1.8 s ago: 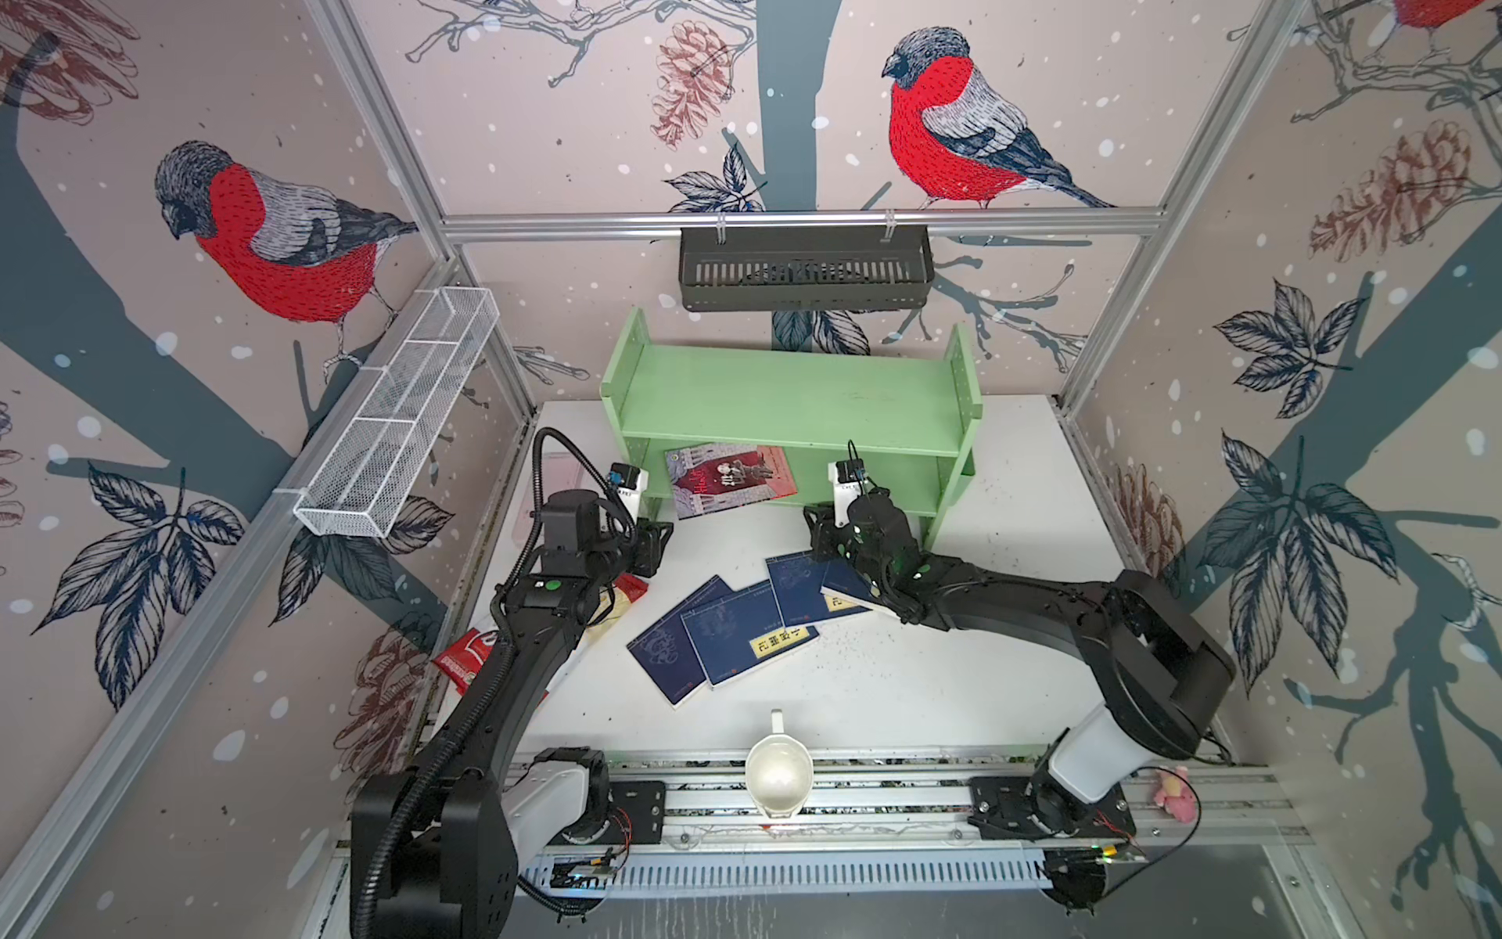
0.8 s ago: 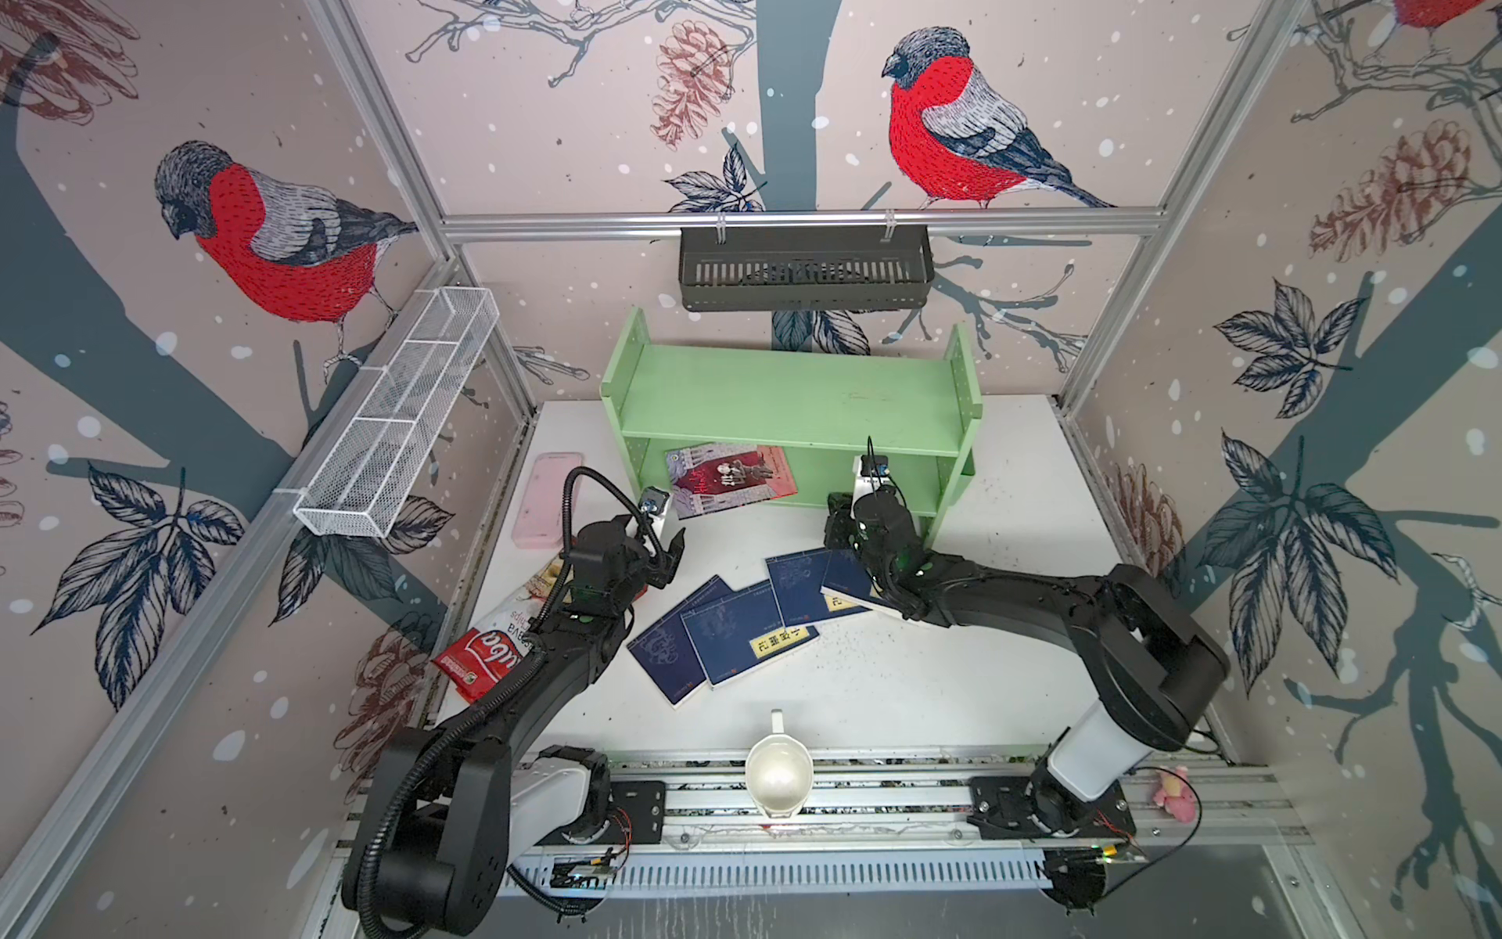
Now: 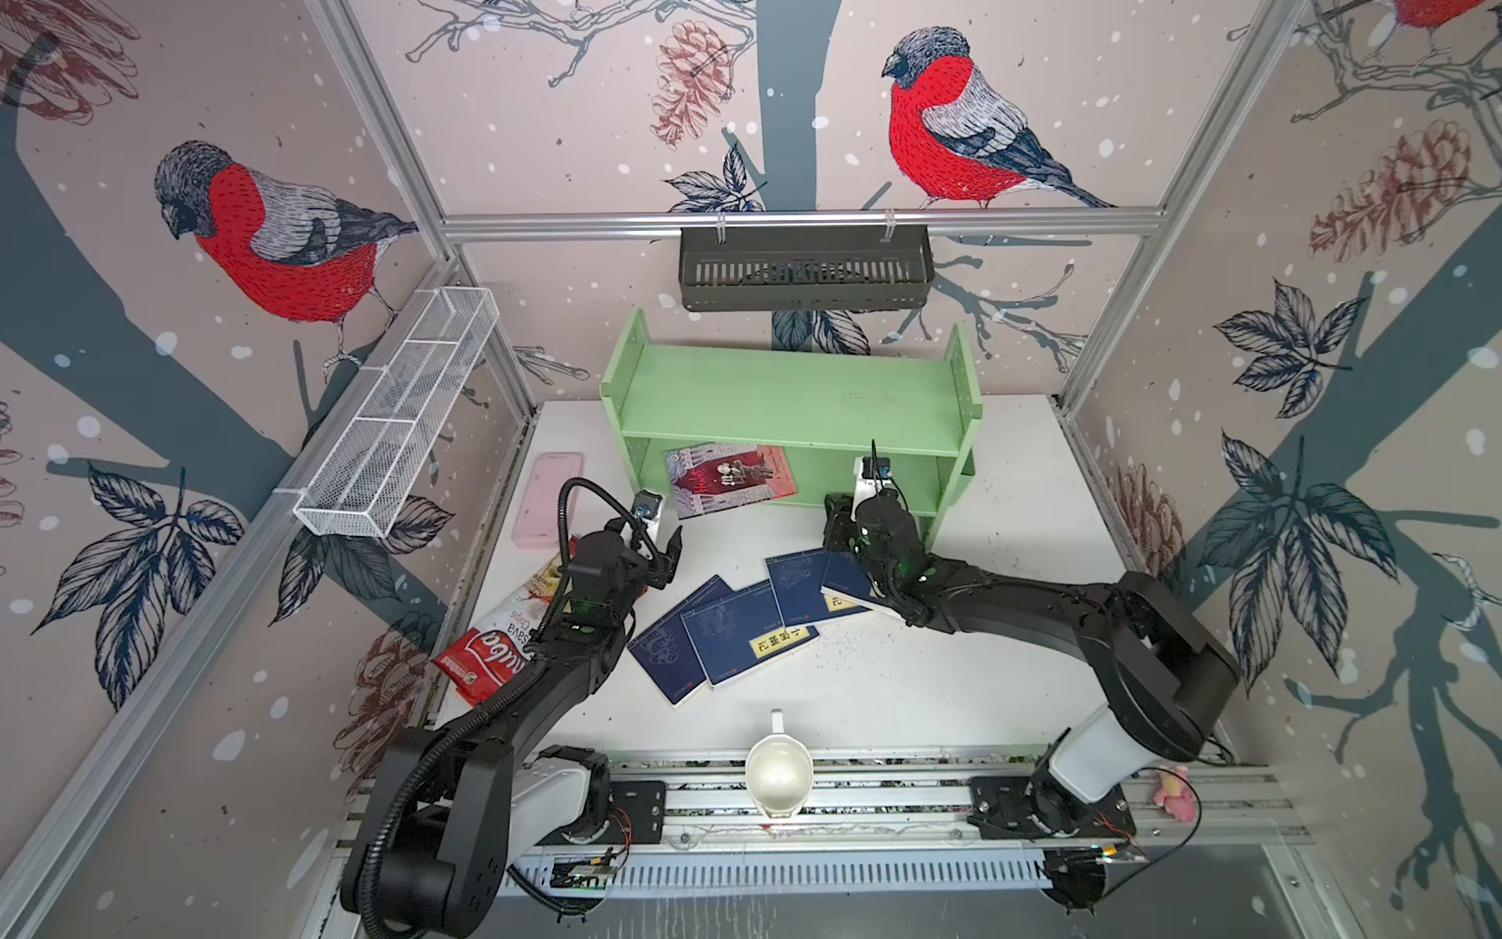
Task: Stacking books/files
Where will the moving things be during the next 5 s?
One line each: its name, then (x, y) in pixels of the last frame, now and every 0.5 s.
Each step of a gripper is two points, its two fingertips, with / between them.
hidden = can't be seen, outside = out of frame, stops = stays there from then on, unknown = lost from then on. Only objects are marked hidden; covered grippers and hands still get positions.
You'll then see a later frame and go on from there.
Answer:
robot's left gripper: (641, 514)/(679, 528) (643, 516)/(681, 529) (636, 508)/(675, 518) (619, 502)/(660, 506) (609, 496)/(651, 499) (613, 508)/(655, 510) (615, 516)/(658, 519) (615, 506)/(656, 510) (619, 499)/(654, 495) (680, 541)/(694, 527) (683, 523)/(689, 512)
robot's right gripper: (826, 498)/(841, 498) (825, 503)/(842, 503) (823, 501)/(841, 501) (803, 511)/(823, 508) (786, 510)/(809, 504) (772, 503)/(799, 492) (766, 496)/(800, 482) (769, 497)/(803, 484) (741, 521)/(760, 513) (765, 522)/(783, 517) (788, 528)/(807, 524)

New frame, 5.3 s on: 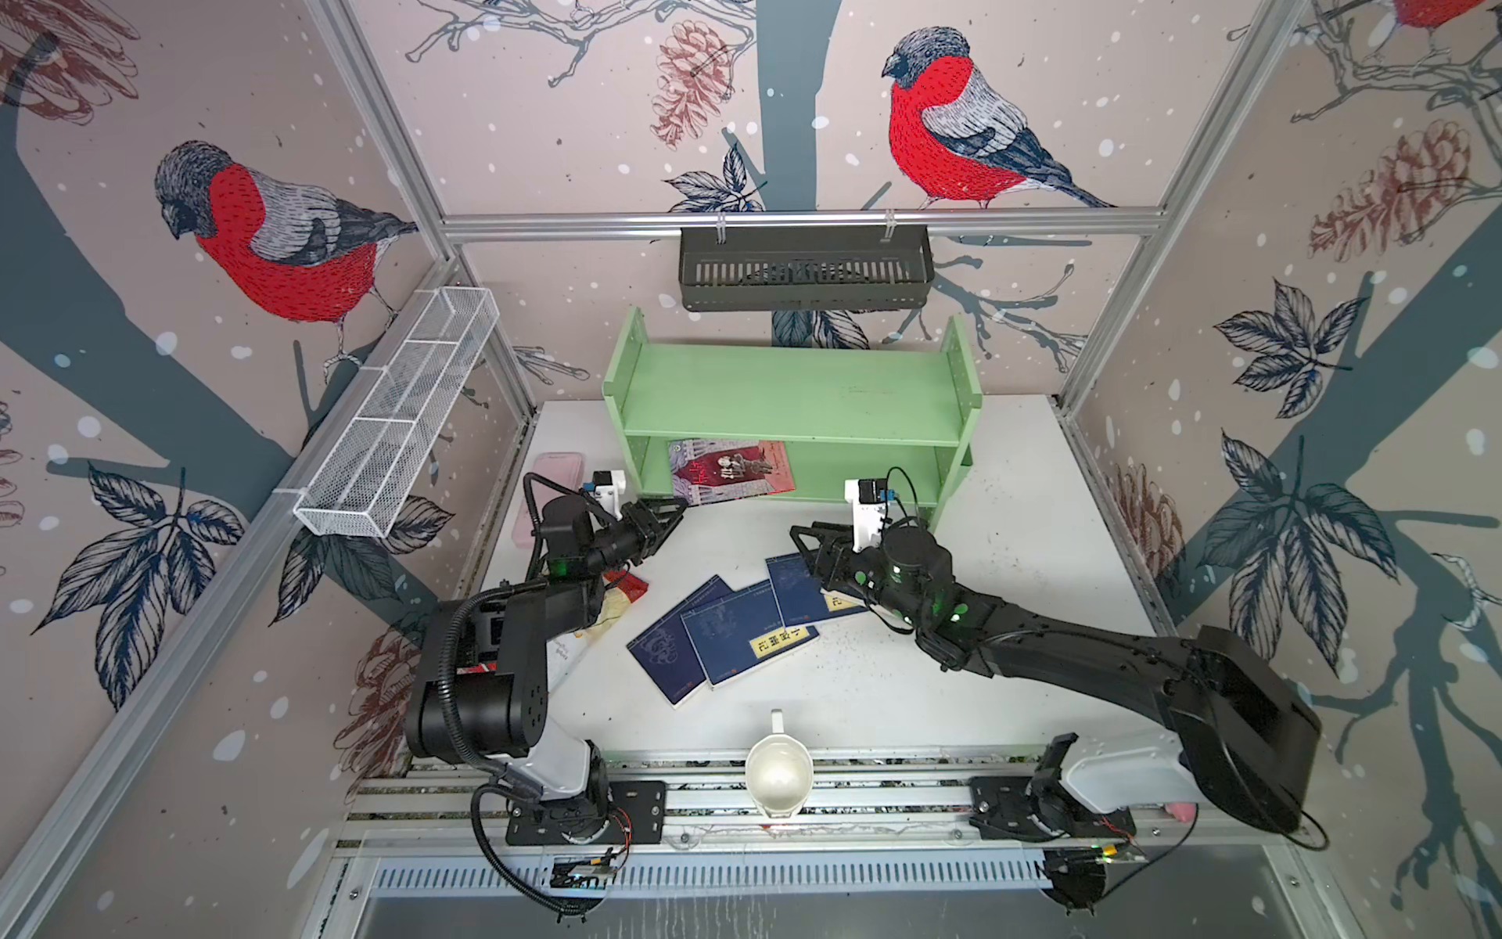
robot's left gripper: (681, 513)/(686, 503) (682, 509)/(684, 503) (682, 502)/(682, 500) (668, 499)/(668, 498) (658, 505)/(665, 492) (634, 500)/(648, 491) (619, 518)/(646, 518) (629, 505)/(659, 511) stops
robot's right gripper: (792, 529)/(812, 525) (795, 527)/(815, 523) (799, 526)/(819, 522) (799, 529)/(819, 526) (799, 528)/(819, 524) (801, 530)/(821, 527) (798, 528)/(818, 523) (787, 518)/(807, 514) (768, 510)/(791, 503) (746, 504)/(772, 489) (745, 500)/(772, 483)

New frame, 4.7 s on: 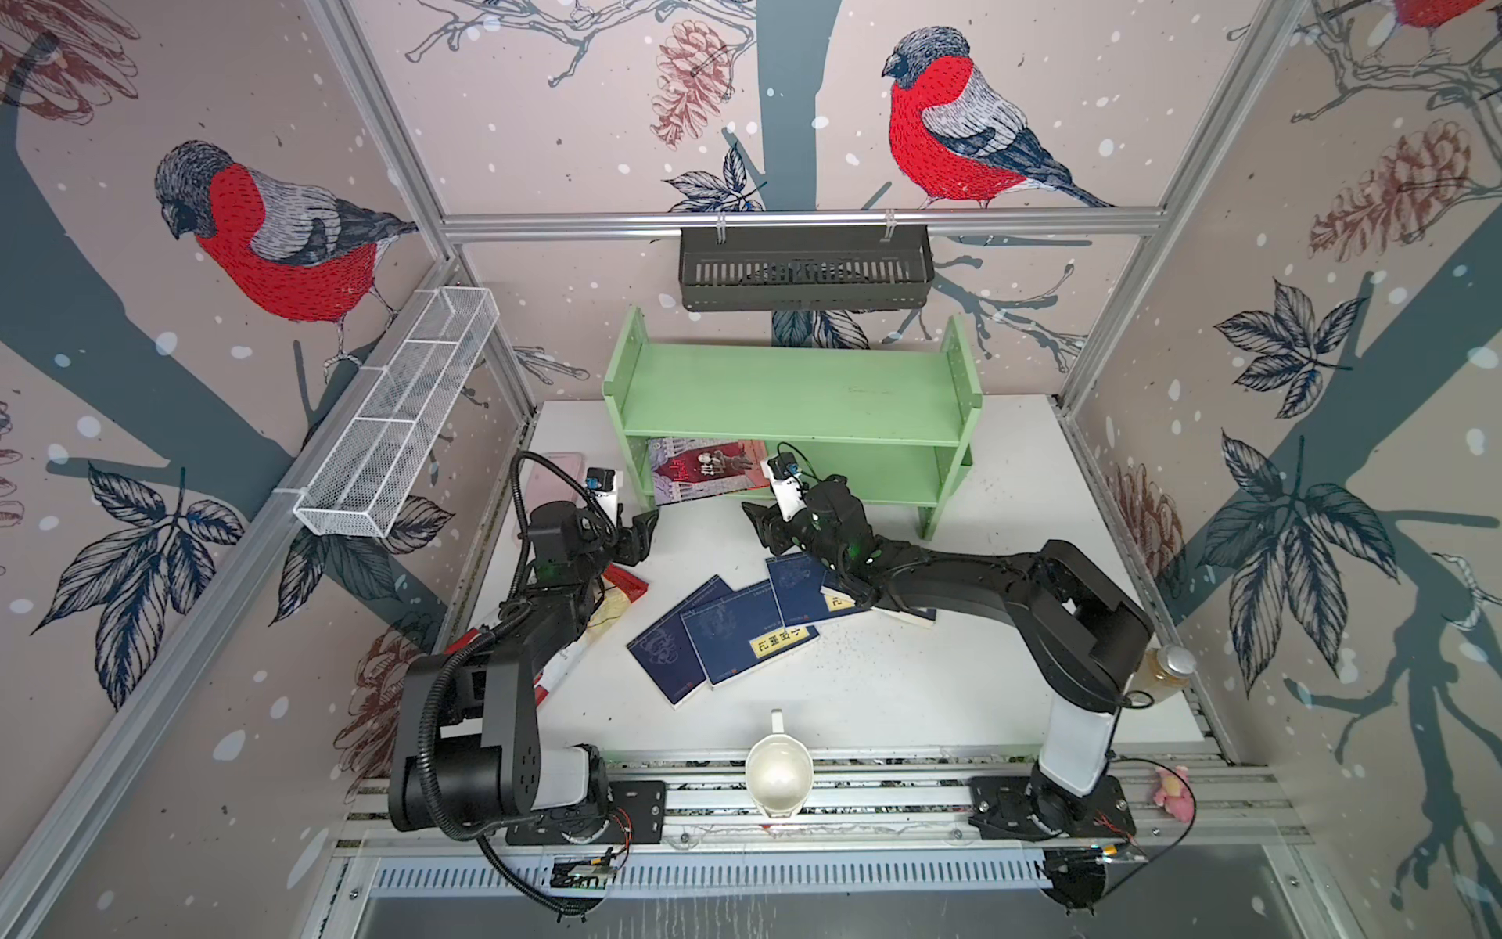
robot's left gripper: (625, 506)/(657, 513) (629, 503)/(662, 511) (630, 504)/(662, 511) (624, 500)/(658, 507) (625, 494)/(658, 501) (626, 490)/(660, 497) (625, 489)/(659, 496) (623, 491)/(658, 498) (628, 490)/(656, 488) (655, 526)/(661, 510) (656, 510)/(658, 493)

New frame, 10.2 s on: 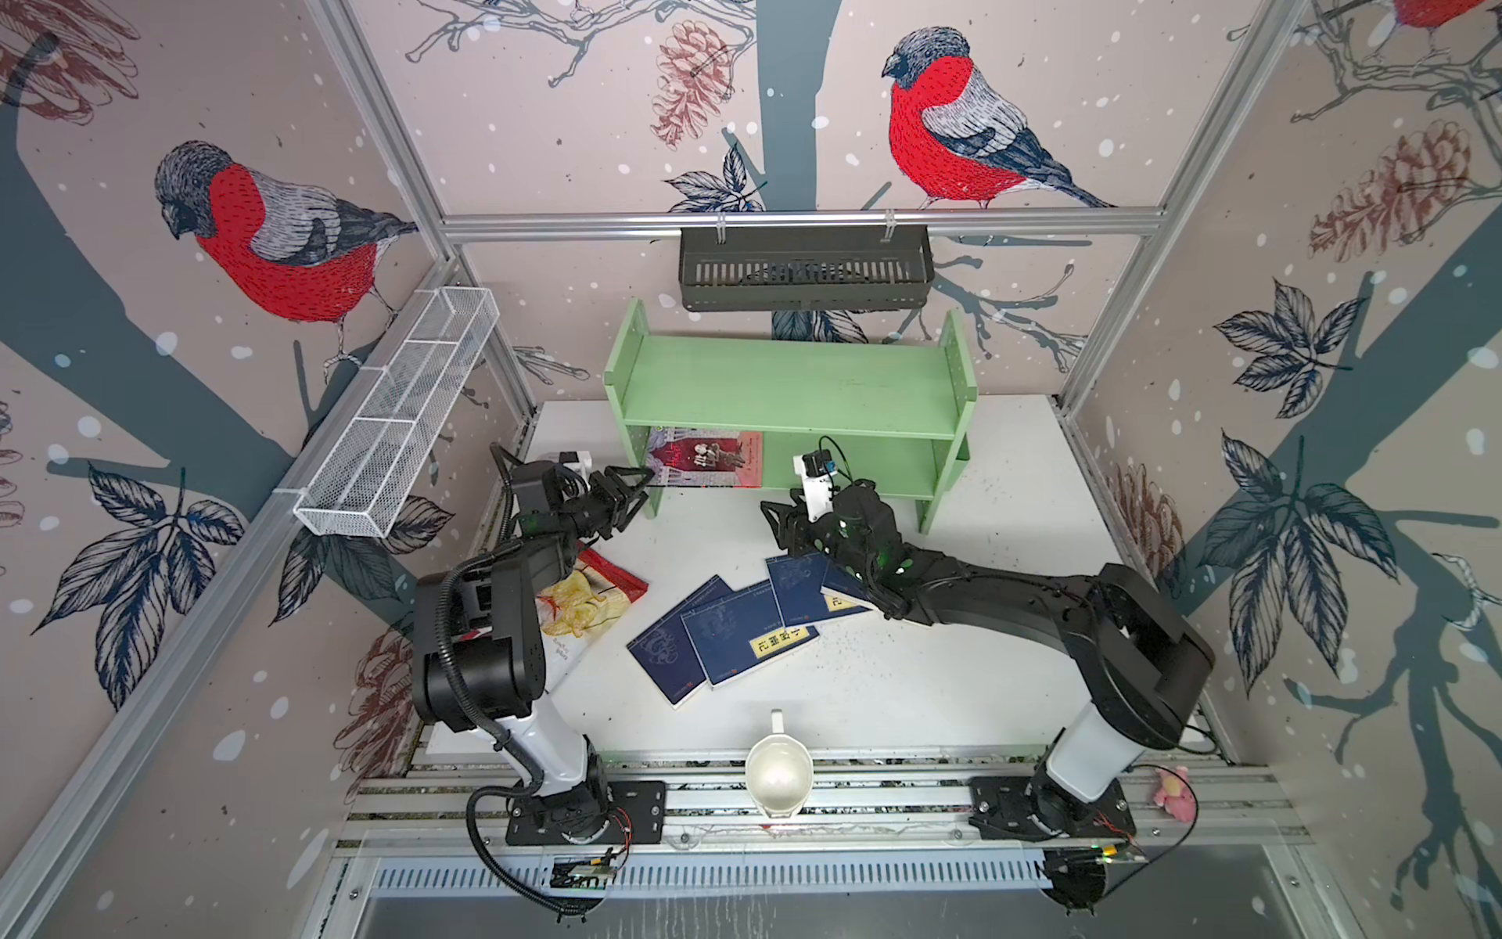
blue book with yellow label: (749, 629) (749, 629) (749, 629) (749, 629) (749, 629) (748, 629) (744, 629) (732, 629) (721, 626) (714, 606) (725, 558)
robot's left gripper: (647, 492)/(653, 473) (643, 509)/(658, 492) (701, 567)/(723, 564) (705, 575)/(729, 583) (708, 593)/(730, 602) (721, 600)/(740, 608) (725, 604)/(740, 612) (709, 614)/(727, 619) (706, 618)/(714, 619) (706, 596)/(709, 597) (713, 565)/(716, 566)
robot's right gripper: (762, 504)/(789, 493) (781, 511)/(809, 501) (805, 586)/(832, 582) (805, 647)/(829, 651) (790, 661)/(811, 667) (775, 658)/(793, 665) (765, 651)/(781, 660) (757, 640)/(773, 647) (749, 631)/(766, 637) (755, 615)/(774, 617) (781, 585)/(801, 585)

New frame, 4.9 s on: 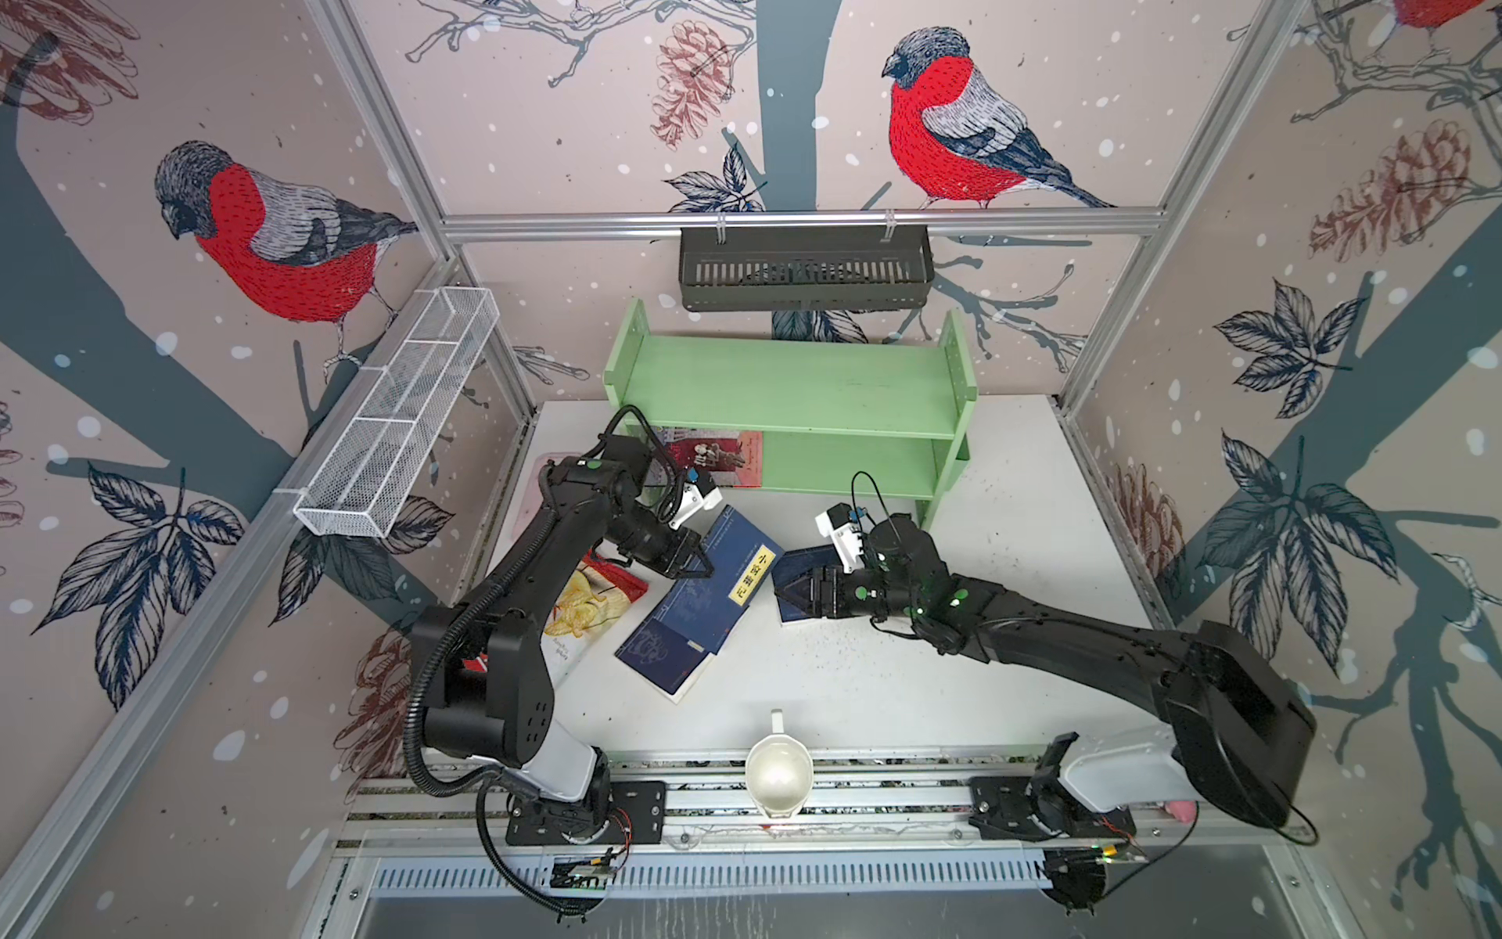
blue book with yellow label: (718, 577) (751, 481) (730, 364) (725, 357) (725, 365) (727, 367) (743, 368) (734, 400) (719, 393) (718, 362) (715, 337)
robot's left gripper: (709, 572)/(712, 573) (730, 481)/(733, 483) (712, 376)/(713, 376) (706, 370)/(707, 369) (707, 380)/(707, 378) (709, 384)/(709, 383) (705, 395)/(706, 388) (693, 412)/(689, 407) (684, 403)/(684, 402) (672, 397)/(672, 395) (619, 405)/(631, 390)
robot's right gripper: (776, 590)/(795, 589) (825, 547)/(843, 538) (799, 489)/(806, 481) (753, 441)/(756, 434) (747, 407)/(748, 406) (752, 405)/(751, 404) (771, 399)/(771, 399) (770, 428)/(769, 428) (757, 428)/(757, 431) (740, 418)/(741, 418) (739, 362)/(740, 363)

